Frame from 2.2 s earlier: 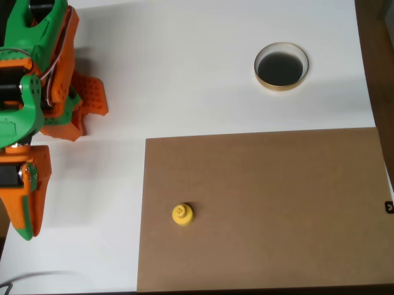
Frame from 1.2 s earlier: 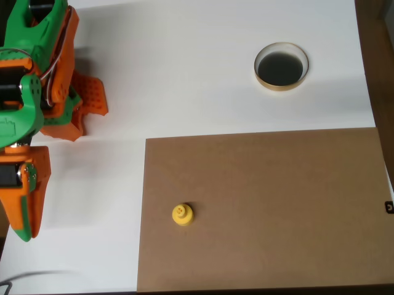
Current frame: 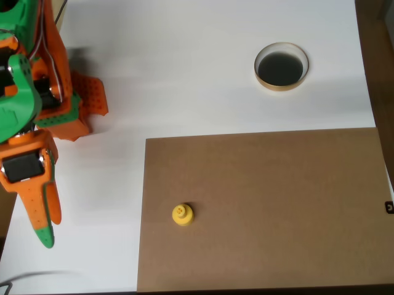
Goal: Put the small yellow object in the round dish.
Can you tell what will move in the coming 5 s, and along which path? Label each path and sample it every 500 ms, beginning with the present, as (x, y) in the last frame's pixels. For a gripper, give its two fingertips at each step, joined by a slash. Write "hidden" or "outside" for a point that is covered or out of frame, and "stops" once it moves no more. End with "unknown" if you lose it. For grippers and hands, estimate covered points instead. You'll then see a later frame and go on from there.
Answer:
small yellow peg: (183, 214) (183, 214) (183, 214) (183, 214) hidden hidden hidden hidden (189, 211) (205, 188) (229, 142)
gripper: (58, 227)/(52, 247) (81, 235)/(85, 259) (122, 224)/(138, 247) (147, 211)/(170, 236) (161, 206)/(187, 230) (173, 204)/(200, 226) (173, 211)/(191, 229) (176, 210)/(186, 219) (180, 209)/(190, 215) (200, 191)/(212, 195) (224, 138)/(236, 137)

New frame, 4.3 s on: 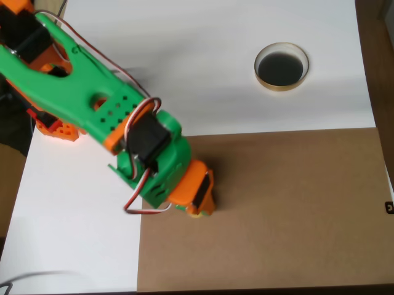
small yellow peg: (196, 206) (219, 160) (243, 114) (267, 73) (278, 63) (282, 57) (281, 55) (284, 57) (286, 60) stops
gripper: (188, 205)/(200, 210) (217, 158)/(230, 158) (235, 118)/(248, 115) (261, 82)/(273, 77) (271, 71)/(283, 66) (277, 63)/(288, 58) (276, 63)/(287, 58) (267, 74)/(293, 63) (258, 82)/(290, 64) (217, 127)/(249, 114) (176, 204)/(204, 210)

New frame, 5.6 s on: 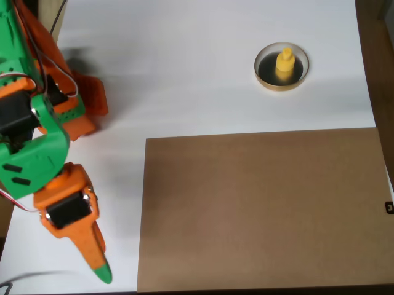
gripper: (104, 256)/(110, 281) (78, 252)/(73, 276) (84, 228)/(77, 244) (82, 227)/(79, 233) (78, 229)/(78, 229) (77, 236)/(77, 236) stops

